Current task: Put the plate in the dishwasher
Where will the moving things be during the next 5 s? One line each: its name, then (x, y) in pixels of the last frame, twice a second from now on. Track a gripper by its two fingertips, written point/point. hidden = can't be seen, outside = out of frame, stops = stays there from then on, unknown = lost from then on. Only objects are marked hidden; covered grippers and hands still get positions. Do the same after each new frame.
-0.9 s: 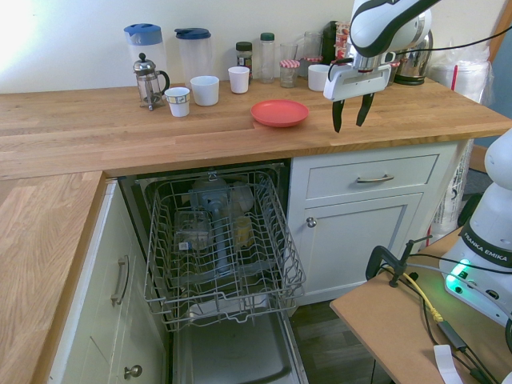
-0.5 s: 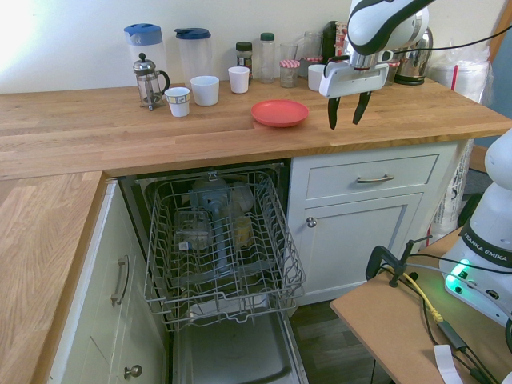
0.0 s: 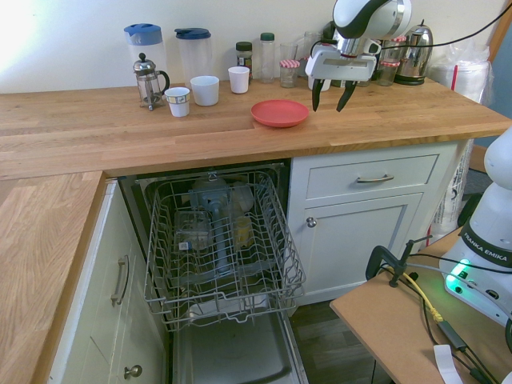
red plate: (279, 113) (279, 113) (279, 113) (279, 113) (277, 113) (273, 111) (256, 118) (237, 127) (216, 132) (194, 135) (173, 139)
robot gripper: (314, 111)/(338, 111) (296, 106)/(318, 113) (289, 108)/(311, 115) (289, 110)/(307, 117) (294, 112)/(304, 115) (296, 109)/(301, 109) (278, 104)/(282, 102) (256, 99)/(259, 96) (231, 103)/(233, 99) (204, 109)/(206, 104) (178, 114)/(179, 110)

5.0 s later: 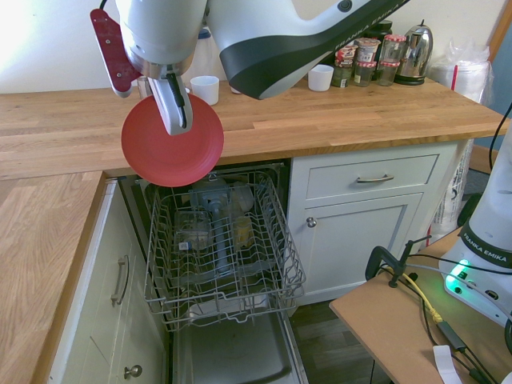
red plate: (173, 139) (183, 143) (193, 146) (195, 180) (199, 221) (198, 237) (203, 247) (198, 253) (193, 260) (197, 268) (195, 270)
robot gripper: (178, 114)/(179, 110) (187, 118)/(188, 113) (196, 122)/(196, 117) (197, 161)/(198, 157) (196, 205)/(196, 202) (192, 221)/(192, 218) (194, 231)/(194, 228) (189, 240)/(189, 237) (186, 248)/(186, 245) (192, 258)/(192, 251) (194, 267)/(193, 242)

